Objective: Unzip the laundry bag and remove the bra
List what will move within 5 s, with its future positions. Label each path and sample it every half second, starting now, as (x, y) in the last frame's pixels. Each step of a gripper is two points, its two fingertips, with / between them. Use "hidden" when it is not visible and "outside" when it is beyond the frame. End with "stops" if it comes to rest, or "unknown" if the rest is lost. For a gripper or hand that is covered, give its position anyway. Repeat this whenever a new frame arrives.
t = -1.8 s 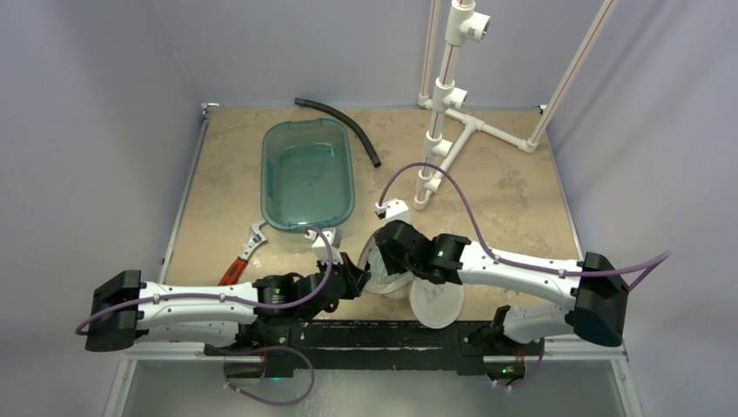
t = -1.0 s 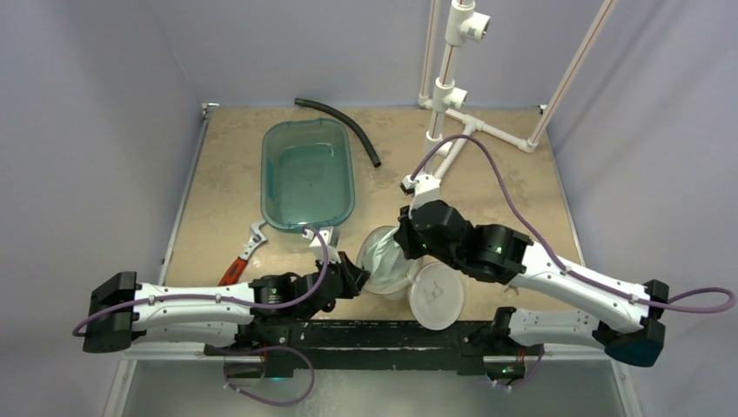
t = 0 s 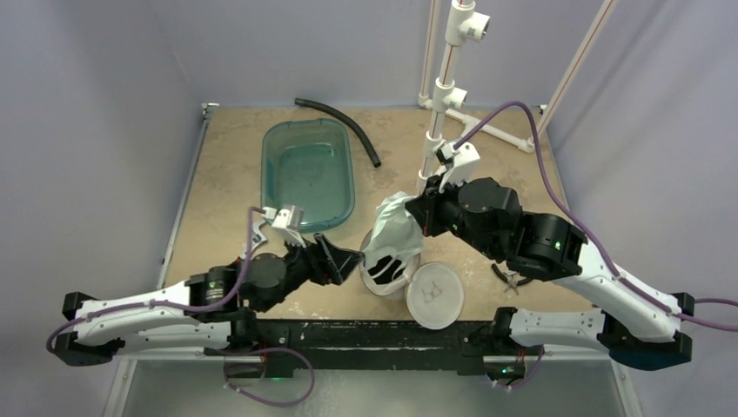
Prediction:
pale mint bra: (393, 234) (393, 232) (386, 224) (381, 218) (320, 146) (319, 119) (298, 105) (305, 113) (311, 138) (313, 166) (311, 183)
robot's left gripper: (343, 249)/(363, 253) (360, 224)/(386, 242) (386, 230)/(401, 242) (391, 220)/(392, 221) (330, 128)/(332, 129) (308, 58)/(310, 57) (281, 53)/(282, 52) (303, 79)/(304, 78) (306, 138)/(307, 137) (299, 173)/(302, 170) (281, 183)/(299, 168)
robot's right gripper: (409, 201)/(409, 201) (404, 202)/(404, 202) (401, 204)/(401, 204) (388, 209)/(416, 193) (430, 196)/(454, 173) (409, 224)/(437, 204) (410, 246)/(436, 229) (423, 239)/(451, 225) stops

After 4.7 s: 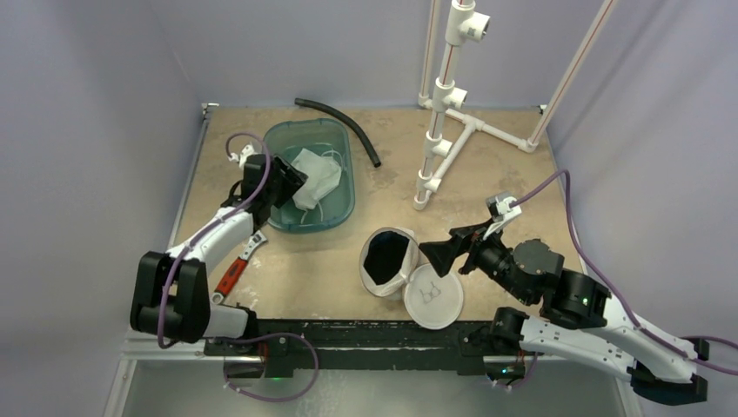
robot's left gripper: (291, 190)/(305, 176) (277, 177)/(295, 165) (300, 175)/(310, 170) (308, 181)/(317, 177) (332, 211)/(349, 210) (349, 234)/(368, 234) (355, 242)/(378, 242) (351, 235)/(372, 234) (362, 252)/(373, 252) stops
robot's right gripper: (420, 243)/(449, 229) (420, 242)/(449, 229) (417, 242)/(445, 231) (405, 246)/(434, 235) (396, 249)/(420, 244) (385, 247)/(405, 246) (383, 250)/(401, 251) (390, 252)/(408, 254) (381, 251)/(398, 252) (385, 247)/(390, 247) (394, 233)/(394, 233)

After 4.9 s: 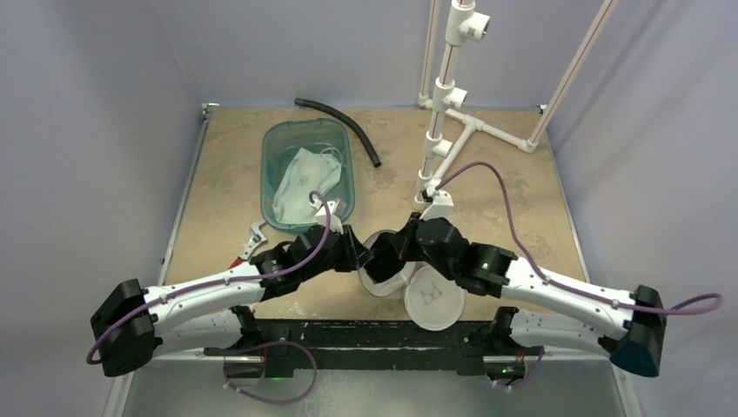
robot's left gripper: (368, 254)/(372, 254) (365, 252)/(371, 252) (371, 244)/(372, 244) (361, 248)/(367, 247) (350, 229)/(369, 234) (372, 233)/(387, 253) (374, 246)/(385, 267) (380, 250)/(384, 257) (372, 231)/(388, 259) (376, 240)/(385, 256) (381, 245)/(382, 247)
robot's right gripper: (392, 236)/(392, 236) (401, 227)/(401, 227) (394, 245)/(394, 245) (388, 247)/(400, 244) (394, 243)/(411, 242) (415, 244)/(433, 248) (418, 249)/(436, 253) (414, 249)/(433, 252) (416, 249)/(434, 252) (416, 251)/(433, 255) (411, 253)/(428, 256)

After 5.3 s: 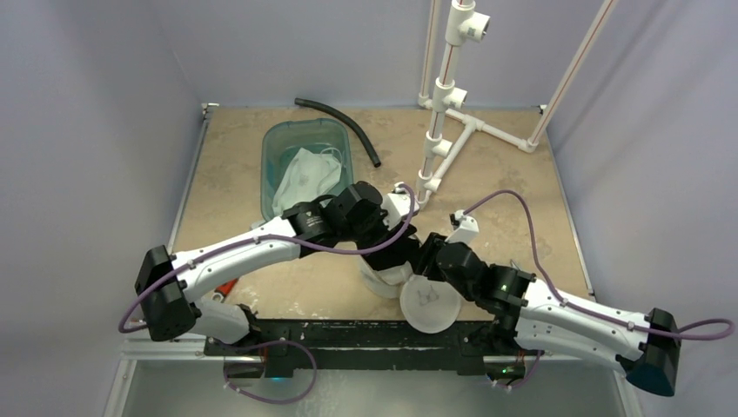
black bra: (389, 245) (392, 235) (376, 193) (343, 154) (315, 145) stops
robot's left gripper: (383, 237)/(384, 239) (384, 225)/(385, 227) (369, 181)/(371, 183) (313, 141)/(315, 142) (287, 144)/(289, 144) (296, 144)/(297, 143) (294, 148)/(308, 136) (283, 132)/(305, 123) (305, 149)/(328, 156) (308, 150)/(324, 157) (312, 150)/(322, 155)
robot's right gripper: (409, 255)/(423, 257) (414, 256)/(420, 257) (410, 246)/(430, 245) (409, 243)/(428, 239) (400, 241)/(417, 237) (409, 244)/(425, 240) stops

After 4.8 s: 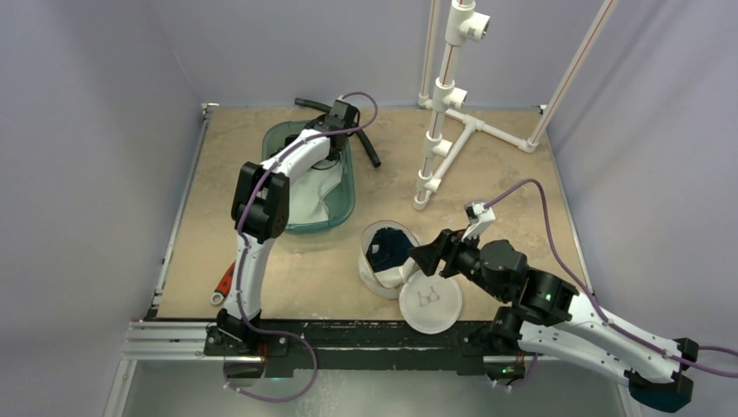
black bra: (309, 145) (309, 145) (309, 145) (311, 146) (312, 147) (312, 147) (312, 148) (311, 149) (293, 138) (298, 160) (307, 174)
robot's left gripper: (313, 151)/(320, 154) (312, 149)/(322, 154) (314, 145)/(317, 147) (306, 127)/(315, 129) (301, 137)/(316, 141) (303, 146)/(325, 142) (304, 152)/(317, 144) (308, 150)/(310, 149) (271, 110)/(273, 110) (300, 152)/(302, 152) (305, 150)/(306, 150)

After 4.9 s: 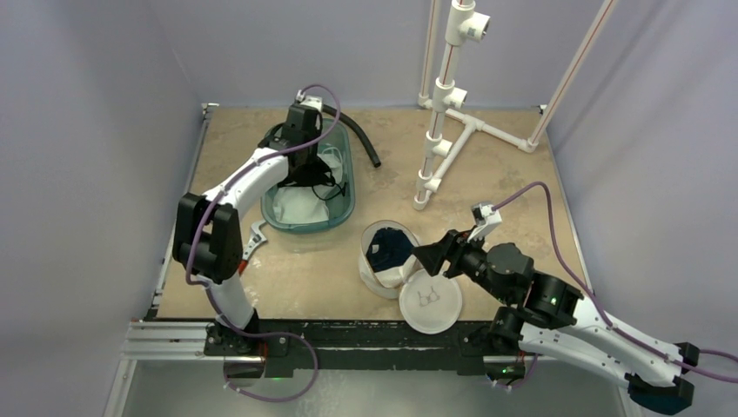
robot's left gripper: (305, 152)/(307, 152) (297, 139)/(315, 140) (283, 144)/(312, 136) (287, 167)/(315, 162) (291, 168)/(315, 179) (293, 180)/(309, 189) (292, 174)/(304, 181) (293, 170)/(294, 171) (290, 128)/(292, 128) (297, 144)/(298, 144) (312, 160)/(313, 160)

